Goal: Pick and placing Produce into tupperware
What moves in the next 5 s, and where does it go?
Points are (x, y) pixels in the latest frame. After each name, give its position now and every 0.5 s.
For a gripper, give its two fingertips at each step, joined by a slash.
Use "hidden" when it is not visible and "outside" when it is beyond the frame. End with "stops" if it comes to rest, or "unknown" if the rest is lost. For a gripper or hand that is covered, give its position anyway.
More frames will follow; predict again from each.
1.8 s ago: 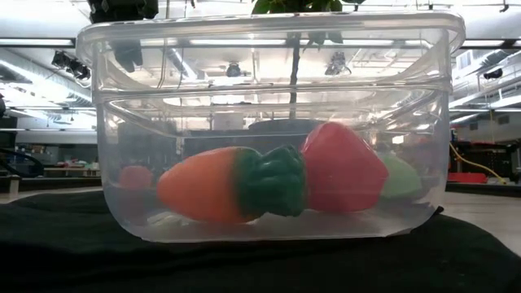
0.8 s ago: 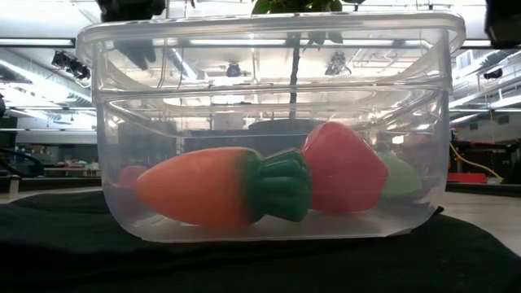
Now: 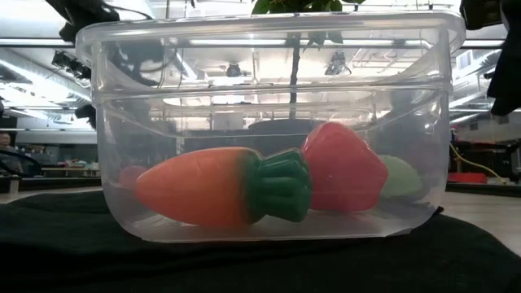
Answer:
red toy pepper: (135, 178) (135, 178) (135, 178) (135, 178) (136, 172) (148, 104) (164, 19) hidden hidden hidden hidden
robot's left gripper: (121, 149)/(141, 145) (125, 174)/(145, 172) (126, 186)/(144, 184) (127, 186)/(144, 184) (131, 181)/(147, 178) (150, 141)/(164, 123) (182, 47)/(183, 8) outside outside outside outside
robot's right gripper: (490, 98)/(496, 115) (489, 92)/(495, 112) (489, 91)/(496, 111) (489, 91)/(496, 111) (489, 91)/(496, 111) (488, 91)/(495, 111) (488, 91)/(495, 111) (488, 91)/(495, 111) (475, 94)/(484, 113) (474, 91)/(484, 111) (478, 89)/(487, 111)

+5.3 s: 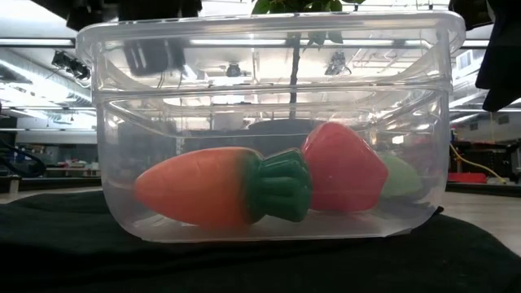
red toy pepper: hidden (182, 2) (189, 27) (214, 37) (233, 47) (230, 52) (226, 64) (229, 68) (222, 64) (228, 70) (237, 74)
robot's left gripper: outside (207, 39)/outside (213, 52)/outside (235, 84)/(225, 23) (252, 84)/(239, 35) (248, 88)/(239, 51) (243, 90)/(229, 52) (248, 99)/(236, 66) (245, 91)/(227, 55) (251, 94)/(235, 67) (258, 97)/(243, 77)

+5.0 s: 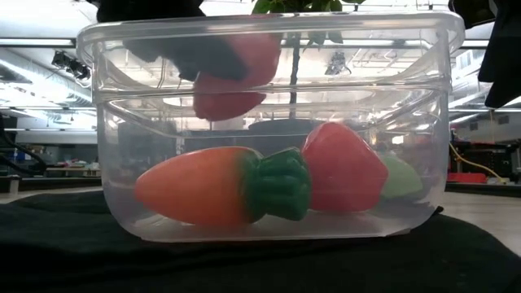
orange toy carrot: (225, 186) (225, 186) (212, 187) (221, 187) stops
red toy pepper: (237, 74) (234, 74) (221, 176) stops
robot's left gripper: (258, 97)/(243, 77) (258, 97)/(242, 74) (255, 99)/(238, 73) (261, 87)/(253, 61) (222, 64)/(211, 48) (171, 91)/(166, 90) (152, 115)/(149, 114) (186, 112)/(180, 115) (206, 113)/(197, 119) (198, 134)/(183, 140) (204, 141)/(183, 151)
robot's right gripper: (481, 82)/(490, 107) (481, 82)/(490, 106) (481, 81)/(490, 106) (482, 80)/(490, 105) (483, 80)/(491, 105) (483, 80)/(491, 105) (482, 80)/(491, 105) (478, 76)/(487, 102) (476, 71)/(486, 99) (475, 71)/(485, 99) (474, 68)/(485, 97)

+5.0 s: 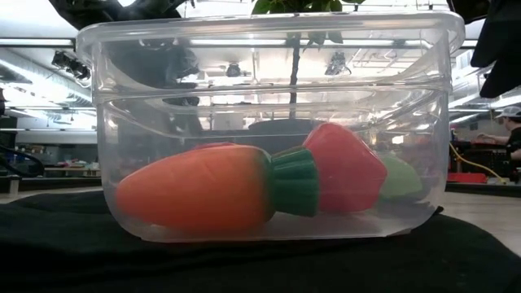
green toy watermelon: hidden hidden hidden hidden hidden hidden hidden (181, 88) (188, 41) hidden hidden
robot's left gripper: (204, 141)/(183, 151) (206, 147)/(183, 156) (211, 158)/(187, 163) (212, 173)/(187, 177) (210, 181)/(186, 186) (207, 181)/(190, 184) (189, 173)/(169, 173) (190, 121)/(177, 113) (209, 39)/(198, 3) outside outside
robot's right gripper: (474, 68)/(485, 97) (474, 64)/(484, 94) (476, 64)/(487, 95) (477, 65)/(487, 95) (477, 65)/(487, 95) (477, 65)/(487, 95) (477, 65)/(487, 95) (470, 64)/(480, 94) (465, 63)/(476, 92) (461, 63)/(472, 92) (452, 63)/(465, 92)

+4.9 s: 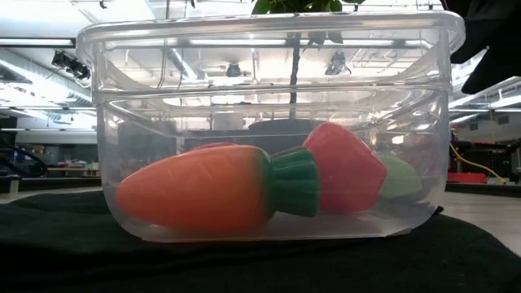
orange toy carrot: (217, 187) (217, 187) (220, 182) (225, 170) (231, 158) (228, 158) (224, 159) (225, 173) (231, 186) stops
green toy watermelon: hidden hidden (198, 15) (199, 49) (199, 82) (196, 92) (194, 98) (188, 105) (183, 113) stops
clear plastic container: (271, 127) (271, 127) (271, 125) (272, 118) (272, 112) (271, 112) (269, 112) (269, 119) (269, 128) stops
pink toy fruit: (343, 168) (343, 168) (342, 167) (339, 162) (337, 157) (338, 157) (338, 156) (340, 162) (342, 168) stops
robot's left gripper: outside outside (237, 67)/outside (239, 97)/(212, 33) (231, 114)/(202, 57) (232, 115)/(199, 53) (236, 118)/(201, 57) (242, 111)/(206, 44) (265, 76)/outside (290, 30)/outside outside
robot's right gripper: (452, 63)/(465, 92) (449, 64)/(463, 93) (436, 67)/(450, 94) (429, 64)/(443, 91) (428, 61)/(442, 89) (427, 58)/(441, 87) (430, 56)/(444, 86) (431, 56)/(445, 86) (438, 54)/(451, 85) (491, 61)/(496, 91) outside

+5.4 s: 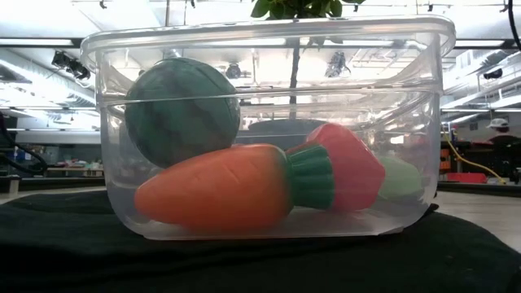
robot's left gripper: outside outside (150, 27)/(147, 12) (166, 60)/(165, 51) (168, 64)/(168, 56) (169, 71)/(168, 62) (169, 76)/(168, 67) (168, 78)/(168, 69) stops
robot's right gripper: outside outside outside (483, 87)/(489, 106) (449, 129)/(441, 147) (403, 138)/(382, 142) (399, 153)/(368, 156) (428, 153)/(369, 166) (427, 183)/(362, 188) (417, 196)/(362, 197) (401, 193)/(365, 194)

